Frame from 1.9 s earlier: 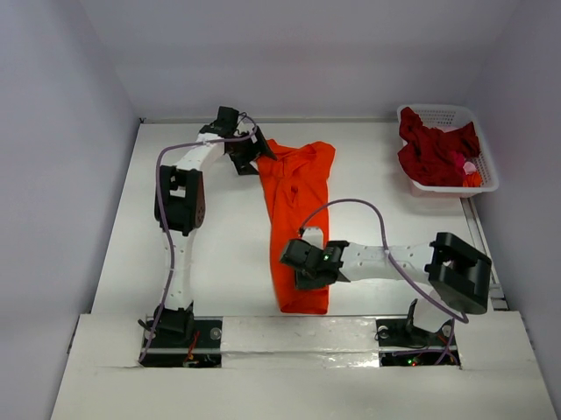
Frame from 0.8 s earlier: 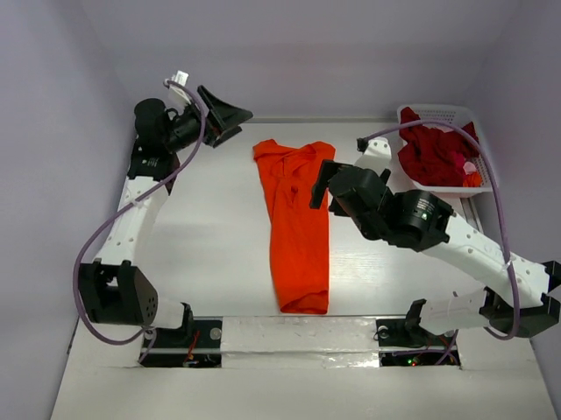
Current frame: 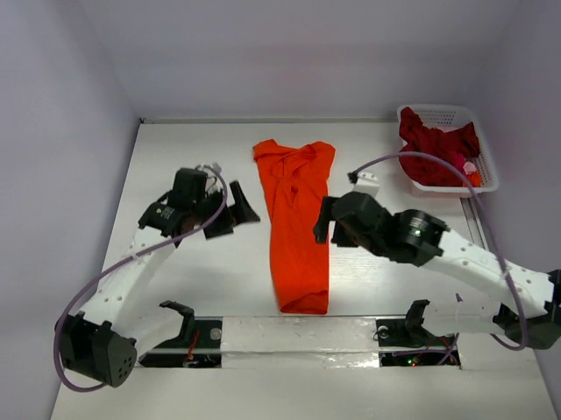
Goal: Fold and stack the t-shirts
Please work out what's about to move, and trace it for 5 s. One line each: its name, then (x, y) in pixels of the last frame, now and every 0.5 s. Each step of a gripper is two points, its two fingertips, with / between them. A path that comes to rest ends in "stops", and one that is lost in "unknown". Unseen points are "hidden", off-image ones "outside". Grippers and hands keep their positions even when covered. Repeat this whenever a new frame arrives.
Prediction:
robot's left gripper: (233, 229)/(259, 218) (234, 284)/(258, 273) (250, 297)/(275, 288) (258, 303)/(283, 293) (267, 302)/(292, 292) (267, 302)/(292, 292) (267, 301)/(292, 291) (267, 301)/(292, 290) (269, 301)/(293, 290) stops
robot's right gripper: (316, 226)/(343, 228) (325, 278)/(350, 279) (316, 290)/(340, 293) (312, 298)/(335, 301) (314, 303)/(336, 308) (310, 299)/(332, 305) (316, 286)/(336, 295) (309, 284)/(328, 293) (315, 286)/(332, 294) stops

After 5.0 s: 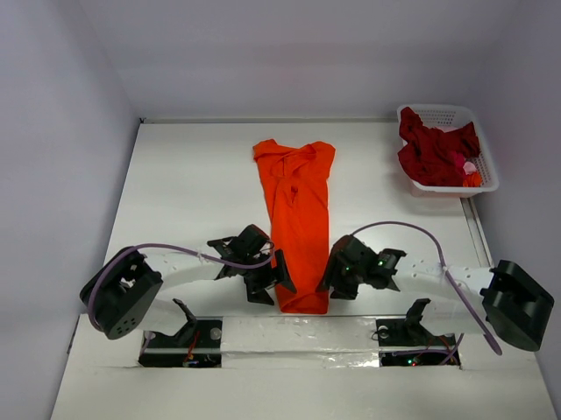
orange t-shirt: (297, 220) (297, 220) (297, 220) (297, 220) (297, 220) (297, 220) (297, 217) (296, 211) (295, 200) (295, 195) (296, 189)
robot's left gripper: (273, 302)/(295, 291) (273, 302)/(295, 291) (273, 302)/(295, 291) (278, 301)/(292, 294) (279, 300)/(284, 298) (280, 299)/(282, 298) (280, 293)/(282, 292) (279, 276)/(281, 275) (276, 253)/(278, 252) (277, 239)/(279, 238) (277, 229)/(279, 228)
robot's right gripper: (317, 289)/(331, 294) (321, 291)/(328, 293) (324, 292)/(324, 292) (324, 292)/(324, 292) (323, 292)/(323, 292) (323, 292)/(323, 292) (321, 281)/(321, 281) (325, 273)/(325, 273) (321, 249)/(321, 249) (321, 242)/(321, 242) (321, 224)/(321, 224)

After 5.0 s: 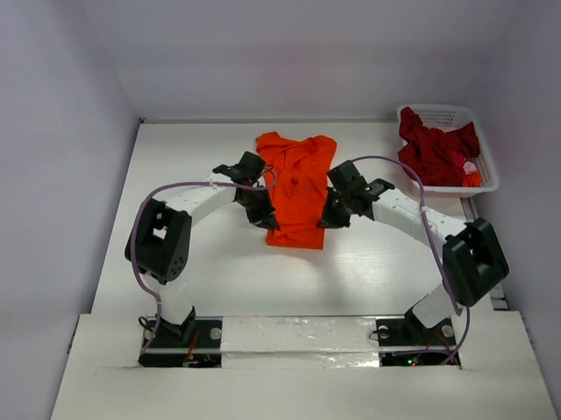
robot's left gripper: (277, 229)/(279, 228) (277, 221)/(279, 220) (277, 215)/(279, 214) (278, 211)/(280, 210) (276, 209)/(278, 208) (275, 208)/(277, 207) (256, 197)/(269, 191) (266, 204)/(268, 203) (268, 207)/(272, 205) (269, 209)/(273, 208) (275, 195)/(278, 193)
robot's right gripper: (321, 225)/(321, 225) (322, 223)/(322, 223) (322, 215)/(322, 215) (322, 211)/(322, 211) (319, 211)/(319, 211) (318, 207)/(321, 208) (328, 194)/(335, 196) (317, 194)/(317, 194) (314, 202)/(314, 202) stops

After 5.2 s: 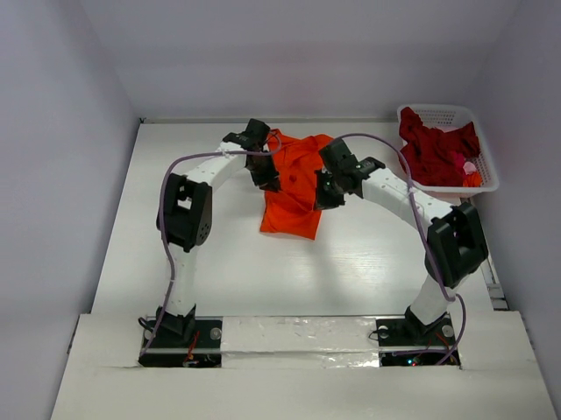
orange t-shirt: (294, 182) (289, 182) (285, 181) (284, 181) (284, 181) (283, 182) (289, 191) (293, 198) stops
robot's left gripper: (277, 191)/(280, 189) (256, 188)/(260, 186) (255, 175)/(258, 173) (252, 208)/(256, 206) (255, 217)/(259, 215) (256, 222)/(259, 220) (255, 218)/(259, 216) (254, 232)/(258, 230) (263, 254)/(266, 254) (263, 248)/(265, 248) (265, 245)/(267, 244)
robot's right gripper: (314, 209)/(314, 209) (308, 213)/(308, 213) (300, 212)/(300, 212) (288, 209)/(288, 209) (288, 218)/(288, 218) (289, 225)/(289, 225) (297, 237)/(297, 237) (311, 240)/(311, 240) stops

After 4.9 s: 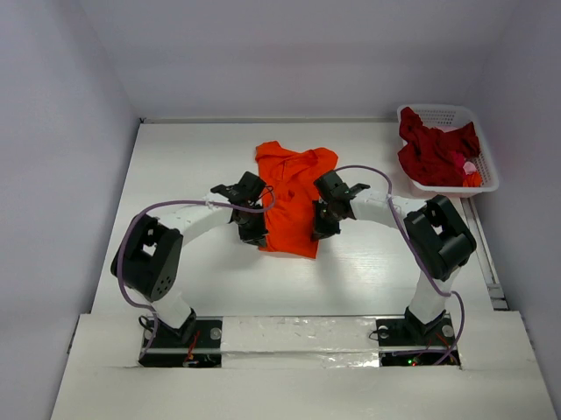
orange t-shirt: (294, 199) (294, 199) (294, 199) (291, 204) (287, 210) (280, 218) stops
robot's left gripper: (265, 245)/(266, 245) (266, 242)/(268, 241) (265, 247)/(267, 247) (264, 254)/(266, 254) (264, 266)/(266, 266) (253, 271)/(257, 270) (246, 234)/(270, 230) (221, 172)/(240, 161) (218, 172)/(233, 159) (226, 176)/(240, 164) (228, 175)/(241, 163)
robot's right gripper: (312, 239)/(312, 239) (311, 239)/(311, 239) (311, 240)/(311, 240) (310, 239)/(310, 239) (313, 239)/(313, 239) (318, 236)/(318, 236) (313, 219)/(325, 223) (338, 161)/(349, 167) (325, 160)/(334, 168) (320, 158)/(328, 167) (318, 158)/(326, 166)

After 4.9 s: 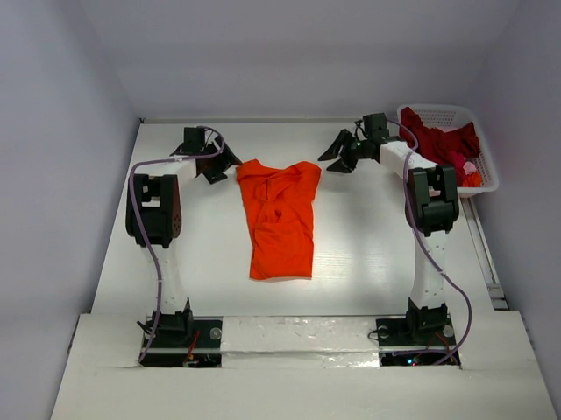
robot's left gripper: (227, 175)/(240, 163) (235, 173)/(248, 161) (237, 174)/(251, 163) (234, 175)/(247, 164) (230, 175)/(241, 163) (230, 175)/(240, 163) (236, 176)/(242, 168) stops
robot's right gripper: (318, 160)/(326, 168) (317, 161)/(325, 169) (314, 164)/(322, 172) (311, 166)/(320, 174) (310, 168)/(319, 175) (310, 168)/(318, 175) (310, 168)/(318, 175) (310, 168)/(318, 175) (313, 171)/(322, 178) (318, 168)/(328, 175) (310, 167)/(319, 175)

